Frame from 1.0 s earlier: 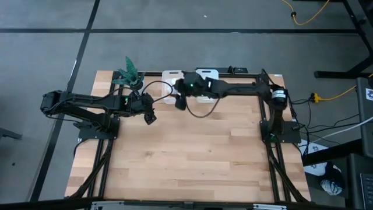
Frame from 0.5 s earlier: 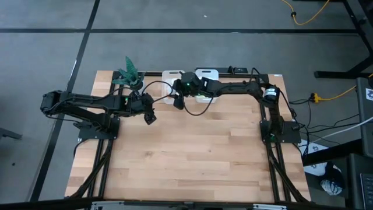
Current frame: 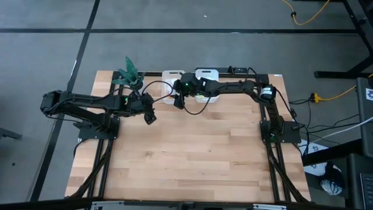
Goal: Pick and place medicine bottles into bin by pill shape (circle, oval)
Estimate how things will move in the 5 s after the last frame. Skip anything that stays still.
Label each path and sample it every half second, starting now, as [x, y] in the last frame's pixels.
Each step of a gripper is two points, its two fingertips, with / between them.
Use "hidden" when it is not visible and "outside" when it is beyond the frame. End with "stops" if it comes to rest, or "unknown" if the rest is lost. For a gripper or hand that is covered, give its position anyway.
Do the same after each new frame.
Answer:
robot's left gripper: [149, 101]/[154, 108] [149, 101]/[154, 108] [149, 101]/[154, 108] [149, 101]/[154, 109] [145, 102]/[150, 109] [142, 100]/[147, 107] [151, 111]/[154, 119] [149, 111]/[151, 120] stops
robot's right gripper: [171, 96]/[173, 89] [171, 97]/[174, 89] [172, 96]/[176, 87] [200, 112]/[202, 101] [218, 122]/[221, 111] [226, 129]/[225, 118] [231, 133]/[229, 121] [231, 133]/[228, 121] [231, 133]/[228, 121] [231, 133]/[229, 120] [237, 132]/[234, 120]

